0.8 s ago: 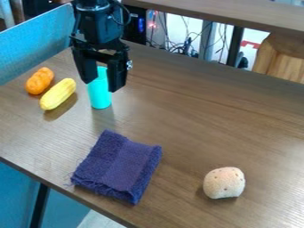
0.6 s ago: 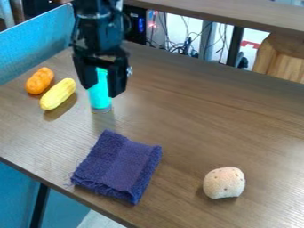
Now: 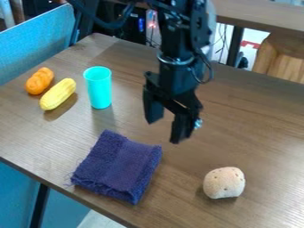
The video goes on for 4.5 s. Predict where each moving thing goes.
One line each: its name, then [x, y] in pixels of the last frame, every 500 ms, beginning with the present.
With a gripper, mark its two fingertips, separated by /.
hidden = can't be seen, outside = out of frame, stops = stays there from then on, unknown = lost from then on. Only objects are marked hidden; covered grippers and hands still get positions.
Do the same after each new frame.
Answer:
beige speckled potato: [224, 183] [224, 183] [224, 183] [227, 185] [228, 188] [209, 113] [199, 94] [183, 99] [163, 109] [165, 108]
black robot gripper: [154, 121]/[176, 141] [191, 151]/[204, 180] [203, 165]/[212, 195] [213, 179]/[223, 204] [219, 191]/[228, 209] [197, 119]/[212, 130] [187, 100]/[202, 108] [172, 104]/[188, 112] [152, 116]/[167, 123] [149, 118]/[171, 126]

